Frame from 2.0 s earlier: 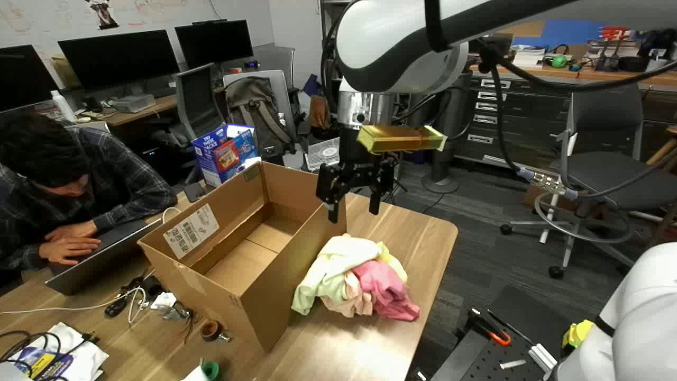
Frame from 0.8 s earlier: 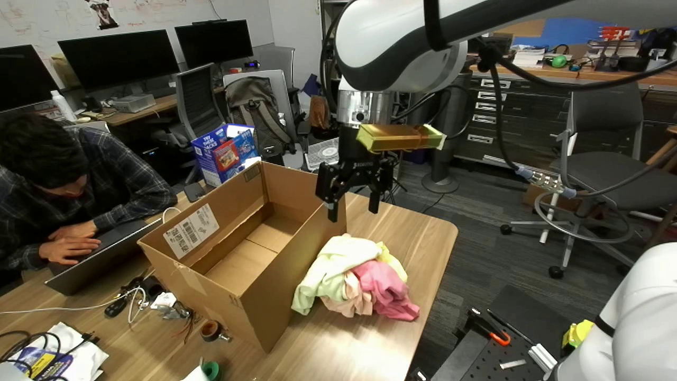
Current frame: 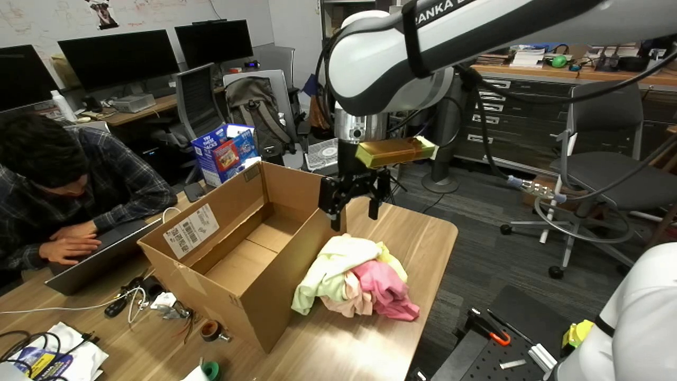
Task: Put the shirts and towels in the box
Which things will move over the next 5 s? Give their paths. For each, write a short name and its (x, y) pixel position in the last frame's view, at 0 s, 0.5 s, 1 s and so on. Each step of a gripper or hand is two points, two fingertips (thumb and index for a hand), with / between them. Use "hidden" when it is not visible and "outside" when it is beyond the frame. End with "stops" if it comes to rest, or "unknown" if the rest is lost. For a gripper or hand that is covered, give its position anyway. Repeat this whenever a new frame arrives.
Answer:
human hand on the right: (61, 228)/(50, 238) (60, 227)/(48, 237) (59, 227)/(47, 237) (58, 226)/(46, 236) (59, 226)/(47, 237) (60, 226)/(47, 237) (60, 226)/(48, 238) (59, 226)/(46, 237) (58, 225)/(46, 236) (119, 215)/(127, 220) (150, 214)/(162, 216)
gripper: (373, 217)/(339, 229) (369, 227)/(339, 241) (371, 234)/(344, 249) (368, 245)/(345, 261) (362, 257)/(340, 273) (341, 249)/(320, 264) (346, 240)/(328, 257) (358, 243)/(341, 261) (358, 257)/(341, 276) (358, 262)/(343, 280) (349, 267)/(343, 273)

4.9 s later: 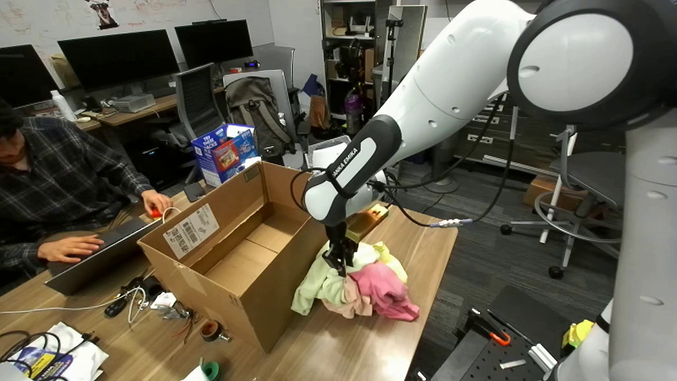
light green cloth: (331, 273) (327, 268) (319, 257) (305, 239) (276, 225) (247, 229) (230, 234) (240, 225) (246, 273) stops
human hand on the left: (84, 238)/(103, 241) (80, 238)/(98, 241) outside (4, 224)/(2, 235) (52, 233)/(61, 238) (77, 241)/(93, 242) (83, 250)/(101, 251) (91, 249)/(111, 249) (86, 256)/(106, 255) (84, 257)/(104, 256) (82, 258)/(101, 257)
human hand on the right: (149, 213)/(162, 215) (151, 217)/(163, 219) (150, 216)/(165, 217) (151, 216)/(166, 217) (150, 211)/(162, 210) (128, 217)/(134, 221) (139, 231)/(143, 237) (134, 236)/(138, 247) (113, 234)/(116, 248) (68, 223)/(61, 231) (47, 218)/(35, 223)
gripper: (351, 267)/(343, 275) (330, 256)/(330, 257) (310, 229)/(309, 229) (289, 199)/(288, 199) (254, 172)/(254, 171) (209, 180)/(208, 180) (179, 184)/(178, 184) (207, 156)/(205, 155) (241, 172)/(212, 165) (312, 192)/(270, 195) (347, 209)/(312, 222)

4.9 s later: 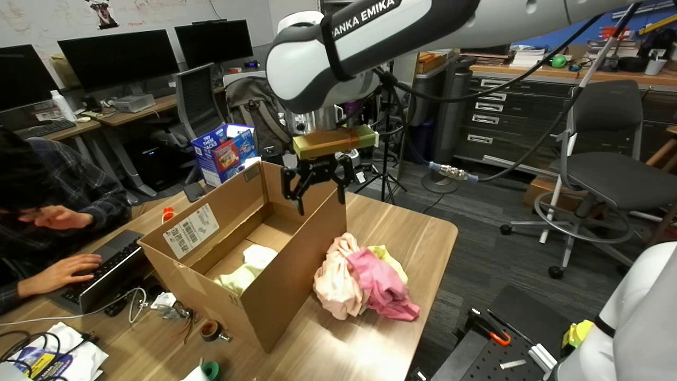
human hand on the left: (83, 258)/(102, 257) (81, 258)/(100, 258) (80, 258)/(99, 258) (80, 258)/(98, 258) (78, 259)/(96, 259) (79, 258)/(97, 258) (80, 257)/(99, 258) (82, 256)/(102, 257) (82, 262)/(102, 263) (80, 269)/(100, 270) (90, 265)/(116, 264)
human hand on the right: (35, 214)/(20, 218) (79, 228)/(77, 237) (112, 238)/(120, 251) (112, 238)/(120, 252) (93, 234)/(95, 247) (28, 214)/(14, 222) (29, 204)/(11, 213) (87, 229)/(88, 239) (105, 237)/(111, 248) (110, 239)/(116, 251) (110, 239)/(117, 251)
gripper: (342, 202)/(305, 213) (355, 232)/(323, 246) (355, 253)/(322, 262) (361, 253)/(328, 257) (366, 261)/(333, 266) (364, 261)/(334, 266) (370, 260)/(341, 265) (378, 265)/(350, 273) (381, 271)/(354, 280) (377, 267)/(351, 277) (372, 266)/(357, 272)

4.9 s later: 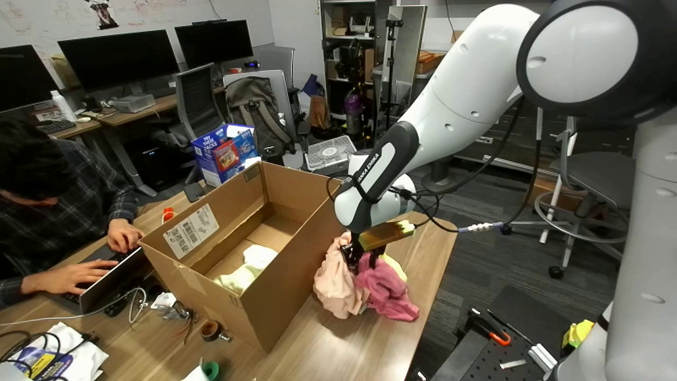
pink cloth: (385, 287) (379, 288) (368, 287) (323, 270) (296, 244) (259, 228) (245, 218) (253, 212) (261, 206) (265, 238) (266, 259)
peach cloth: (342, 278) (339, 279) (335, 279) (329, 275) stops
human hand on the left: (91, 265)/(117, 262) (83, 270)/(107, 270) (77, 274)/(99, 277) (80, 271)/(101, 273) (77, 272)/(97, 272) (79, 271)/(101, 273) (81, 270)/(103, 271) (82, 268)/(105, 268) (82, 266)/(106, 265) (82, 266)/(106, 268) (79, 267)/(101, 271)
gripper: (372, 266)/(356, 272) (365, 269)/(363, 270) (346, 262)/(344, 262) (305, 230)/(302, 230) (286, 197)/(283, 196) (249, 173)/(246, 171) (209, 174)/(205, 173) (221, 173)/(218, 172) (249, 157)/(246, 156) (273, 166)/(259, 161) (290, 191)/(257, 185)

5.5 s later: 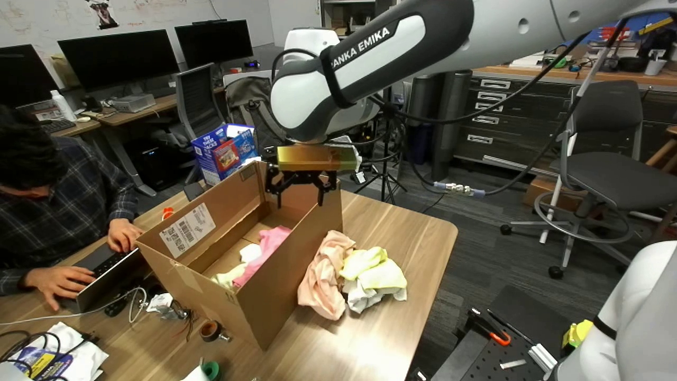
gripper: (320, 203)/(282, 206) (355, 213)/(323, 226) (368, 218)/(346, 241) (359, 224)/(343, 247) (353, 232)/(336, 253) (348, 244)/(334, 265) (340, 259)/(326, 280) (331, 258)/(319, 280) (331, 251)/(320, 273) (339, 251)/(330, 274) (339, 265)/(329, 289)

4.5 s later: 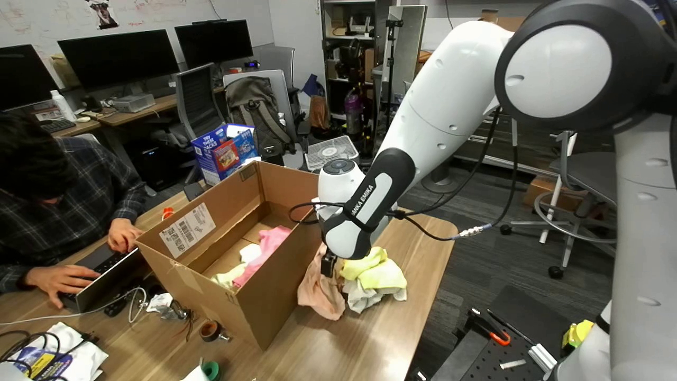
peach cloth: (325, 275) (324, 278) (323, 279) (323, 279) (325, 277) (326, 276) (324, 271) (322, 253) (309, 245) (277, 264) (237, 271)
human hand on the left: (77, 268)/(99, 273) (76, 267)/(96, 268) (76, 267)/(96, 269) (77, 266)/(99, 269) (77, 266)/(97, 273) (73, 264)/(92, 268) (72, 266)/(91, 268) (70, 269)/(89, 273) (65, 273)/(85, 279) stops
human hand on the right: (110, 239)/(118, 252) (110, 239)/(118, 252) (110, 239)/(118, 251) (110, 240)/(118, 253) (108, 241)/(114, 254) (115, 238)/(125, 249) (127, 234)/(138, 242) (122, 236)/(135, 245) (113, 238)/(128, 250) stops
gripper: (339, 251)/(330, 275) (338, 266)/(329, 289) (327, 260)/(311, 279) (331, 251)/(316, 270) (341, 246)/(332, 262) (338, 252)/(336, 256) (326, 250)/(325, 251) (313, 218)/(311, 218) (296, 204)/(294, 204) (266, 218)/(264, 218) (218, 226)/(215, 226)

